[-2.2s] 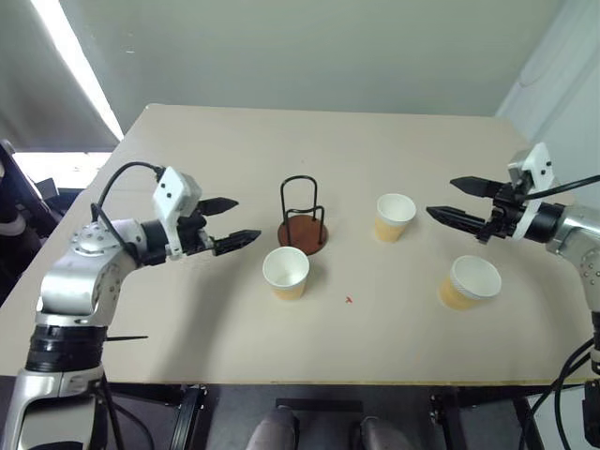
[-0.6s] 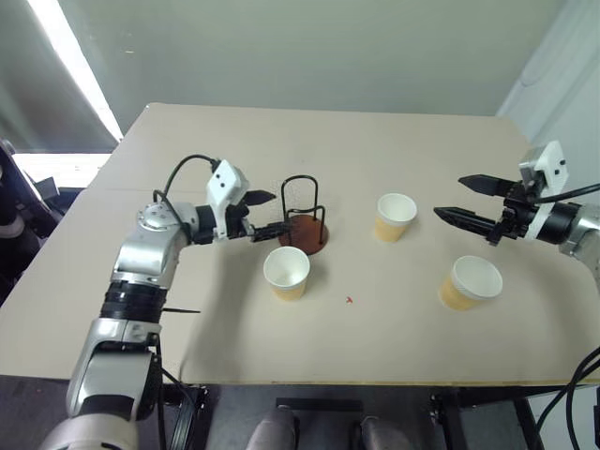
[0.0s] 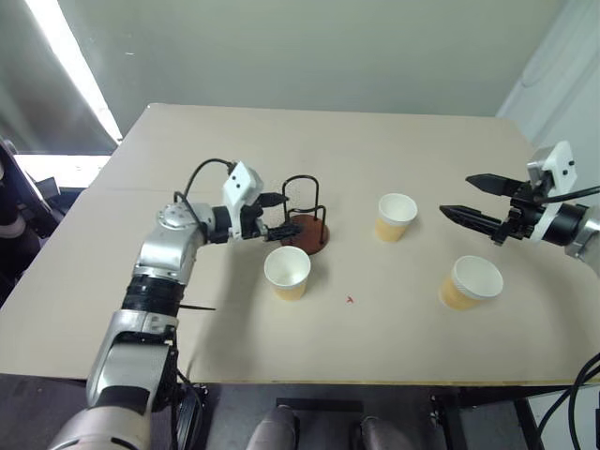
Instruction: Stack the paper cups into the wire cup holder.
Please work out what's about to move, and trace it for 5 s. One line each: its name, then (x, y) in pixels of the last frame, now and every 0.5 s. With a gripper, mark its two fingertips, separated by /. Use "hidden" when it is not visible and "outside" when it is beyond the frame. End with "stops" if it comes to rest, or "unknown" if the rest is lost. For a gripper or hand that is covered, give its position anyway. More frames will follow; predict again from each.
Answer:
wire cup holder with wooden base: (303, 220) (300, 215) (326, 206) (357, 210) (371, 260) (368, 280) (364, 288) stops
left gripper: (289, 198)/(304, 229) (298, 206)/(301, 214) (324, 199)/(324, 203) (354, 202)/(353, 207) (370, 251)/(368, 256) (374, 271)/(370, 282) (373, 272)/(363, 307) (367, 241)/(362, 289) (334, 199)/(338, 245) (311, 185)/(319, 228) (302, 188)/(311, 229)
right gripper: (465, 178)/(439, 207) (467, 179)/(441, 208) (473, 185)/(449, 218) (477, 196)/(456, 234) (474, 212)/(456, 260) (473, 209)/(455, 257) (469, 208)/(451, 255) (469, 197)/(448, 244) (462, 179)/(440, 225) (442, 179)/(429, 224) (417, 192)/(417, 236)

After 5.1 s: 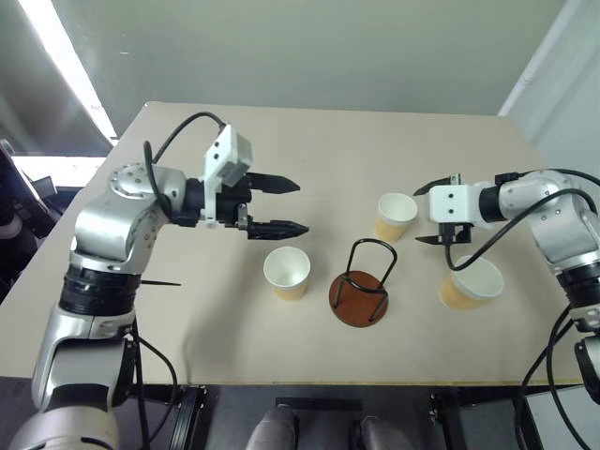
yellow paper cup: (396, 217) (396, 217) (398, 217) (399, 215) (391, 172) (373, 212) (368, 244) (364, 276) (363, 282) stops
left gripper: (300, 188)/(309, 229) (303, 188)/(312, 228) (304, 190)/(314, 230) (307, 188)/(316, 230) (307, 191)/(317, 232) (313, 195)/(322, 236) (313, 193)/(322, 235) (313, 192)/(322, 233) (312, 195)/(318, 238) (310, 200)/(312, 246) (308, 206)/(306, 255)
right gripper: (412, 195)/(414, 238) (403, 199)/(408, 242) (401, 220)/(402, 234) (399, 228)/(398, 233) (398, 184)/(391, 196) (384, 227)/(378, 241) (379, 238)/(382, 265) (373, 248)/(386, 289) (393, 244)/(407, 298) (428, 253)/(438, 303) (463, 262)/(469, 308)

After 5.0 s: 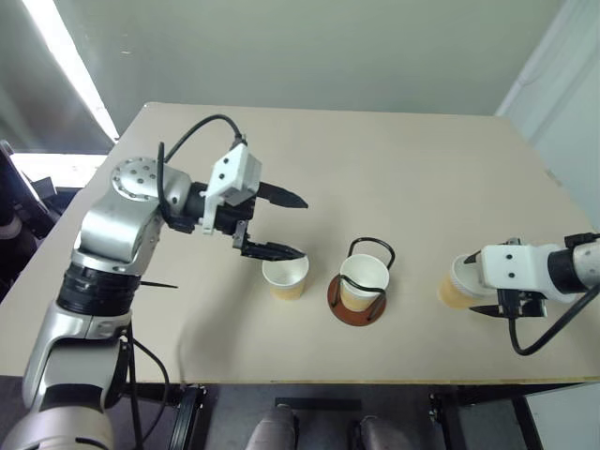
yellow paper cup: (471, 282) (468, 282) (457, 268) (436, 223) (407, 223) (391, 244) (383, 255) (369, 269) (361, 275) stops
left gripper: (308, 206)/(306, 255) (320, 201)/(313, 256) (319, 194)/(313, 250) (312, 190)/(308, 245) (307, 184)/(303, 238) (305, 176)/(302, 231) (305, 172)/(304, 228) (306, 171)/(306, 226) (290, 202)/(288, 256) (275, 238)/(267, 289) (276, 251)/(262, 299)
right gripper: (463, 262)/(469, 308) (464, 285)/(465, 305) (459, 279)/(454, 289) (442, 237)/(434, 250) (416, 238)/(408, 253) (400, 260)/(394, 274) (389, 266)/(392, 281) (377, 249)/(392, 291) (367, 218)/(378, 281) (356, 204)/(361, 269) (351, 202)/(355, 267)

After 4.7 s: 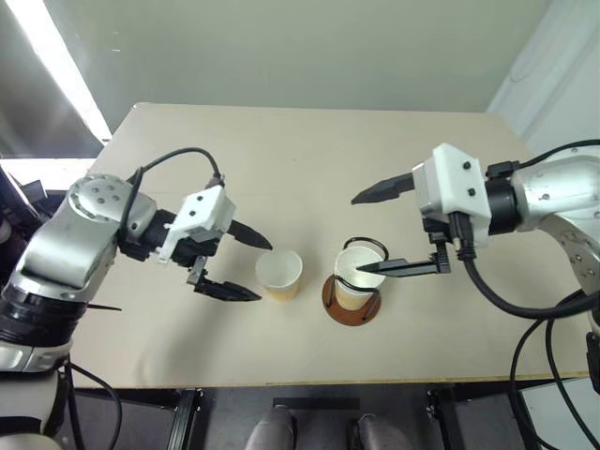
yellow paper cup: (279, 273) (279, 273) (279, 273) (279, 273) (277, 274) (275, 273) (287, 251) (302, 222) (339, 188) (367, 227) (365, 247)
left gripper: (273, 248)/(262, 298) (278, 252)/(262, 300) (274, 265)/(254, 313) (274, 269)/(253, 316) (279, 274)/(259, 318) (277, 283)/(276, 291) (287, 258)/(288, 267) (301, 226)/(304, 238) (335, 190)/(338, 206) (362, 228)/(363, 244) (359, 250)/(358, 263)
right gripper: (351, 202)/(355, 268) (352, 202)/(354, 266) (348, 213)/(355, 280) (352, 235)/(365, 310) (354, 232)/(365, 304) (355, 231)/(366, 303) (374, 227)/(380, 292) (397, 221)/(397, 279) (413, 219)/(412, 275) (433, 215)/(429, 273) (442, 188)/(432, 253)

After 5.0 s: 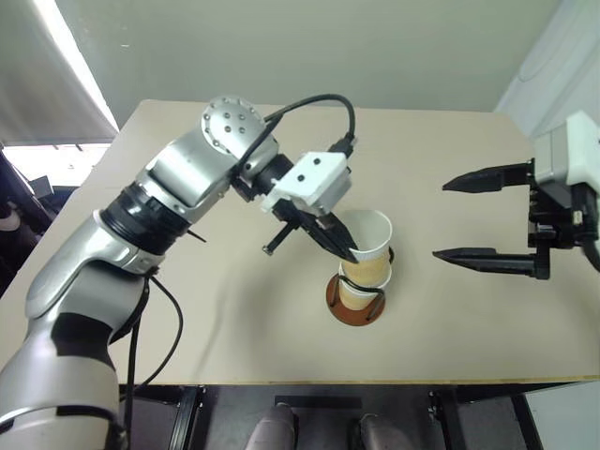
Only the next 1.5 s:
yellow paper cup: (365, 247) (367, 255) (369, 268) (367, 266)
left gripper: (359, 250)/(358, 263) (367, 257)/(358, 269) (374, 223)/(352, 272) (291, 168)/(311, 199)
right gripper: (442, 188)/(432, 253) (442, 188)/(433, 252) (445, 185)/(432, 241) (452, 171)/(421, 192)

